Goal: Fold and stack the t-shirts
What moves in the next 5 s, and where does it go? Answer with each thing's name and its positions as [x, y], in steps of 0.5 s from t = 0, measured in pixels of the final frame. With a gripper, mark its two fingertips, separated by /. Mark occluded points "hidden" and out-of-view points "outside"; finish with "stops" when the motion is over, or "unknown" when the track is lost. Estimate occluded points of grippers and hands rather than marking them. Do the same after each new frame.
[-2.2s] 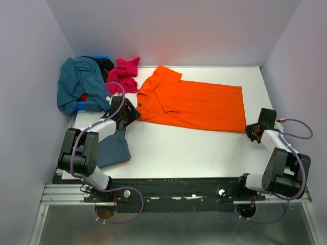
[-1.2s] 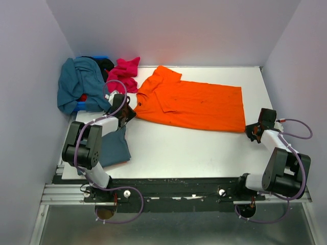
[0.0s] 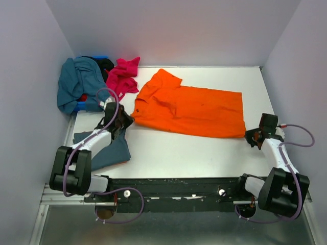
orange t-shirt: [188, 108] [187, 112] [185, 115] stops
robot's left gripper: [133, 118]/[133, 118] [132, 125]/[132, 125] [128, 126]/[128, 126] [119, 124]/[130, 117] [132, 78]/[144, 74] [143, 73]/[153, 69] [146, 82]/[151, 79] [152, 81]/[152, 81] stops
robot's right gripper: [247, 136]/[247, 136] [244, 141]/[244, 141] [248, 144]/[248, 144] [247, 124]/[252, 133] [241, 105]/[246, 110] [240, 98]/[245, 103] [240, 98]/[244, 103] [239, 94]/[243, 98] [237, 95]/[241, 99] [235, 96]/[239, 100] [236, 98]/[236, 98]

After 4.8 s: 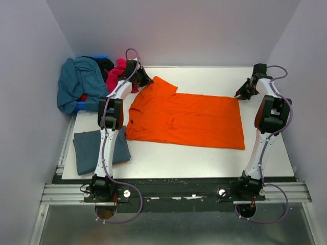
orange t-shirt: [184, 117] [184, 117] [184, 117] [184, 117] [184, 118] [184, 121] [184, 124] [184, 126] stops
robot's left gripper: [151, 81]/[151, 81] [151, 82]/[151, 82] [150, 82]/[150, 82] [151, 78]/[151, 78] [148, 82]/[148, 82] [145, 84]/[145, 84] [143, 91]/[143, 91] [143, 105]/[143, 105] [142, 118]/[143, 118] [137, 109]/[144, 108] [141, 99]/[147, 98]
robot's right gripper: [235, 97]/[237, 99] [237, 99]/[237, 99] [239, 97]/[239, 97] [239, 98]/[239, 98] [240, 100]/[240, 100] [243, 104]/[243, 104] [245, 113]/[245, 113] [245, 119]/[245, 119] [242, 122]/[245, 125] [232, 110]/[236, 114] [189, 110]/[194, 112]

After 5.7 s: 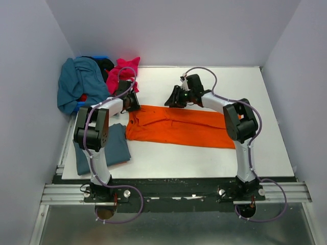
robot's right gripper: [164, 105]/[169, 107] [161, 111]/[164, 112] [164, 111]/[166, 112] [167, 116]/[167, 116] [169, 127]/[171, 127] [158, 110]/[165, 111] [148, 115]/[154, 116] [151, 126]/[155, 127] [153, 130]/[157, 129] [159, 145]/[163, 145] [152, 127]/[156, 126]

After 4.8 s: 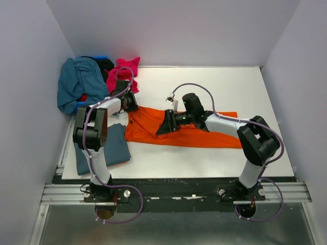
robot's left gripper: [135, 109]/[138, 108] [137, 106]/[141, 104] [145, 112]/[149, 111] [145, 111]/[149, 110] [144, 111]/[148, 110] [145, 110]/[149, 109] [145, 110]/[149, 109] [144, 110]/[148, 109] [137, 110]/[143, 108] [133, 111]/[133, 111] [126, 111]/[126, 111]
robot's right gripper: [156, 134]/[160, 133] [152, 124]/[156, 124] [155, 123]/[159, 123] [155, 124]/[160, 124] [157, 123]/[161, 123] [155, 126]/[157, 126] [144, 130]/[144, 130] [138, 135]/[142, 135] [182, 115]/[182, 115] [216, 126]/[216, 126] [219, 121]/[219, 121]

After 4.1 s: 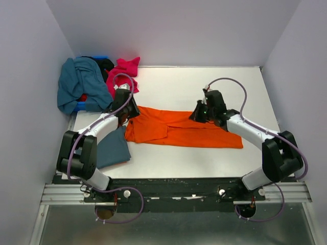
orange t-shirt: [183, 128] [183, 128] [183, 128] [183, 128] [184, 128] [186, 129] [186, 129] [186, 128] [185, 127] [181, 127] [172, 137]
robot's left gripper: [136, 112]/[139, 111] [131, 112]/[131, 112] [126, 109]/[126, 109] [133, 106]/[133, 106] [138, 109]/[138, 109] [135, 110]/[135, 110] [142, 102]/[142, 102] [140, 118]/[140, 118] [142, 113]/[142, 113] [151, 101]/[151, 101] [158, 95]/[158, 95]
robot's right gripper: [190, 117]/[190, 117] [218, 128]/[218, 128] [220, 120]/[220, 120] [225, 124]/[225, 124] [231, 125]/[231, 125] [234, 128]/[234, 128] [228, 122]/[228, 122] [220, 136]/[220, 136] [218, 136]/[218, 136] [205, 140]/[205, 140] [174, 161]/[174, 161]

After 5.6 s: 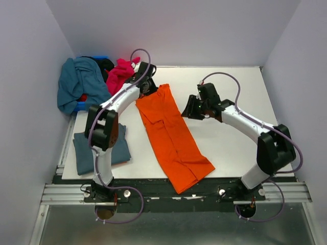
orange t-shirt: [173, 138] [173, 138] [173, 138] [173, 138] [180, 133] [186, 124] [187, 122] stops
robot's left gripper: [153, 92]/[154, 91] [139, 119]/[145, 115] [137, 119]/[143, 114] [135, 117]/[141, 112] [136, 118]/[142, 113] [149, 121]/[155, 118] [160, 131]/[167, 129] [164, 155]/[172, 153] [167, 165]/[172, 164] [171, 167]/[173, 166] [170, 165]/[170, 165]
robot's right gripper: [181, 115]/[188, 117] [174, 97]/[180, 99] [171, 99]/[176, 101] [169, 100]/[172, 101] [180, 95]/[180, 95] [195, 84]/[197, 87] [202, 101]/[207, 105] [211, 147]/[217, 150] [214, 162]/[218, 164] [213, 166]/[213, 166] [212, 162]/[212, 162]

